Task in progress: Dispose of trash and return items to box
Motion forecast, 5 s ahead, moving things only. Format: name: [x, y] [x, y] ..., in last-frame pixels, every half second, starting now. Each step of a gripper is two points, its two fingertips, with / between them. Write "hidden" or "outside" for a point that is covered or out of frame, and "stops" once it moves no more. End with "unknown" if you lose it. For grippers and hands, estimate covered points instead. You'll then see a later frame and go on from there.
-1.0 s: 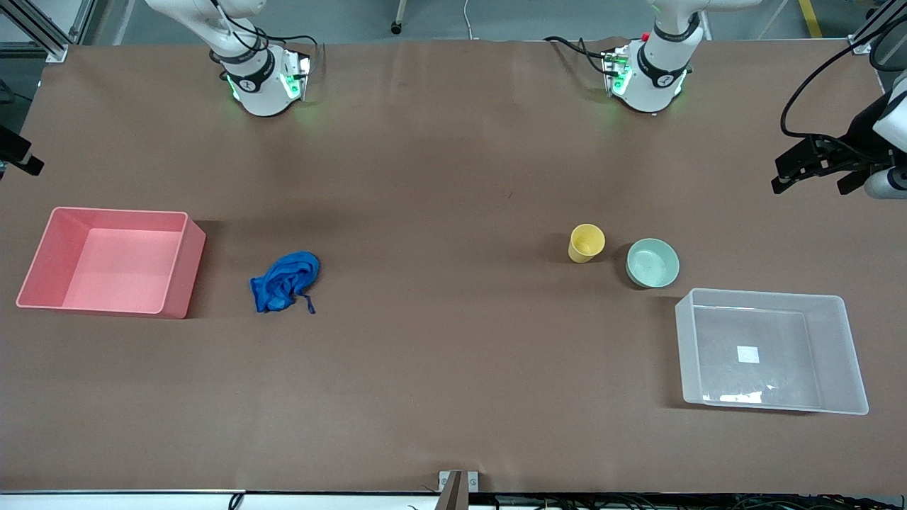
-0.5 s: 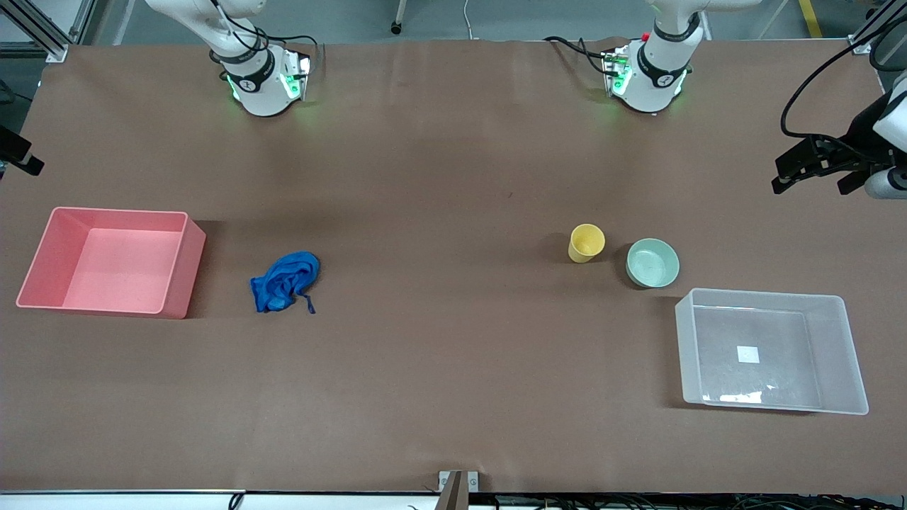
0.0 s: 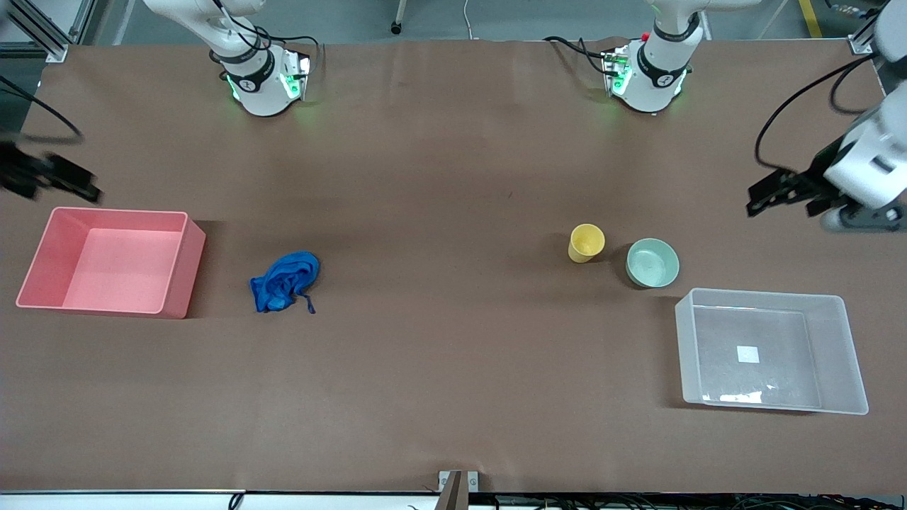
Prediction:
blue crumpled cloth: [286, 282] [286, 282] [287, 282] [287, 282] [286, 281] [284, 281] [206, 267] [119, 255] [138, 256] [148, 263] [149, 264]
mint green bowl: [652, 264] [652, 264] [652, 264] [652, 264] [665, 265] [687, 268] [732, 315] [735, 330] [728, 336] stops
robot's left gripper: [751, 211]/[805, 212] [693, 239]/[735, 239] [662, 265]/[699, 264] [658, 271]/[682, 270] [671, 271]/[673, 271] [702, 264]/[704, 264] [757, 325]/[759, 325] [759, 340]/[761, 340] [746, 338]/[754, 338] [760, 342]/[799, 345] [704, 273]/[749, 278]
robot's right gripper: [36, 192]/[95, 196] [207, 279]/[251, 275] [247, 287]/[284, 283] [259, 287]/[295, 286] [274, 284]/[296, 283] [279, 285]/[286, 285] [174, 268]/[183, 268] [69, 255]/[77, 254] [125, 260]/[132, 260] [126, 263]/[151, 261] [48, 247]/[92, 247]

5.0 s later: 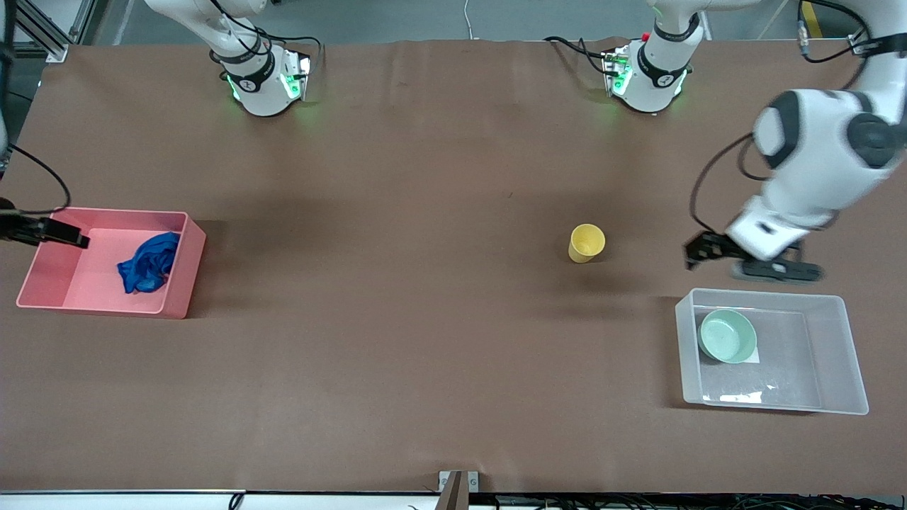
yellow cup: [585, 242] [585, 242] [584, 242] [621, 260] [685, 290] [740, 319] [738, 331] stops
robot's left gripper: [692, 268]/[738, 272] [612, 250]/[652, 258] [586, 245]/[614, 253] [595, 247]/[598, 248] [649, 268]/[650, 269] [758, 329]/[759, 329] [751, 333]/[752, 333] [741, 339]/[757, 341] [767, 313]/[812, 319] [762, 245]/[811, 245] [769, 217]/[822, 214]
robot's right gripper: [43, 243]/[88, 245] [33, 203]/[82, 212] outside/[33, 159] outside/[37, 165] stops

